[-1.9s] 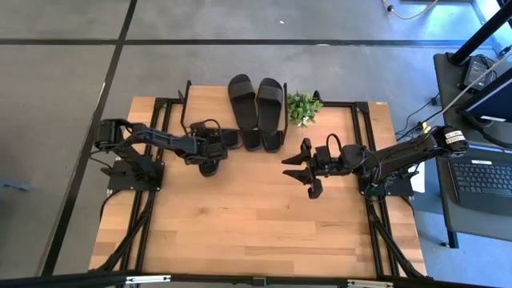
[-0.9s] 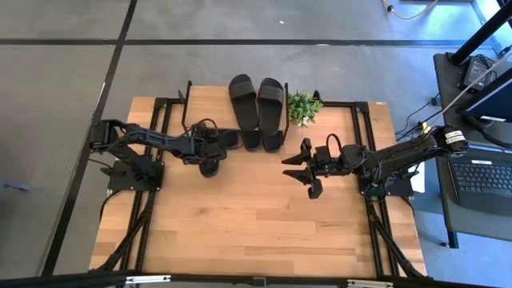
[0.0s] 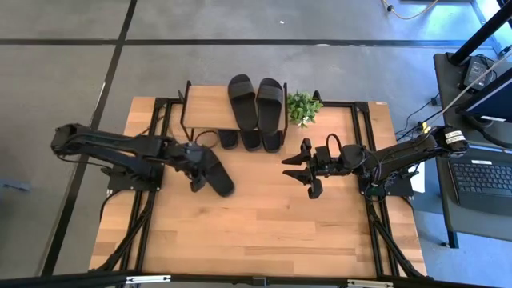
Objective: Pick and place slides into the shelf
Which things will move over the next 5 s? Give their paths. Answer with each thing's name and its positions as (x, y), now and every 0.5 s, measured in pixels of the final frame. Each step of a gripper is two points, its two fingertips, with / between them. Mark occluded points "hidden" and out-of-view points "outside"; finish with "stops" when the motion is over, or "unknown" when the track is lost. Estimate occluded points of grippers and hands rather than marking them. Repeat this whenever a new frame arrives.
black slide sandal: (214, 171) (214, 171) (214, 171) (214, 171) (214, 171) (214, 171) (212, 168) (210, 164) (205, 153) (205, 141) (205, 135)
robot's left gripper: (210, 171)/(212, 179) (227, 191)/(226, 199) (245, 204)/(248, 211) (239, 202)/(243, 208) (233, 203)/(238, 210) (231, 201)/(237, 206) (226, 197)/(233, 201) (221, 194)/(229, 197) (208, 181)/(216, 184) (207, 164)/(216, 168) (209, 150)/(217, 154)

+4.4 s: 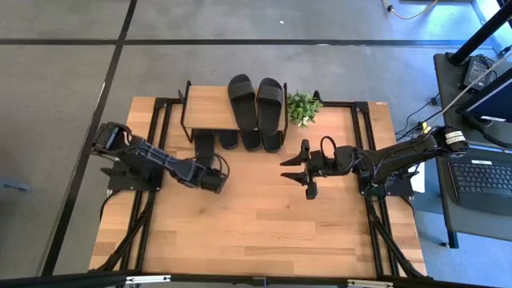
black slide sandal: (205, 142) (205, 136) (206, 131) (206, 127) stops
robot's left gripper: (207, 167)/(216, 171) (208, 152)/(216, 156) (211, 148)/(220, 151) (215, 158)/(223, 163) (218, 155)/(222, 161) (202, 136)/(205, 144) (189, 134)/(192, 141) (189, 136)/(191, 143) (198, 144)/(200, 151) stops
robot's right gripper: (281, 174)/(280, 165) (281, 174)/(280, 166) (280, 174)/(280, 166) (280, 174)/(280, 166) (282, 171)/(281, 163) (296, 144)/(297, 136) (313, 144)/(314, 137) (326, 148)/(326, 140) (328, 150)/(328, 143) (319, 159)/(319, 153) (318, 163)/(318, 157)

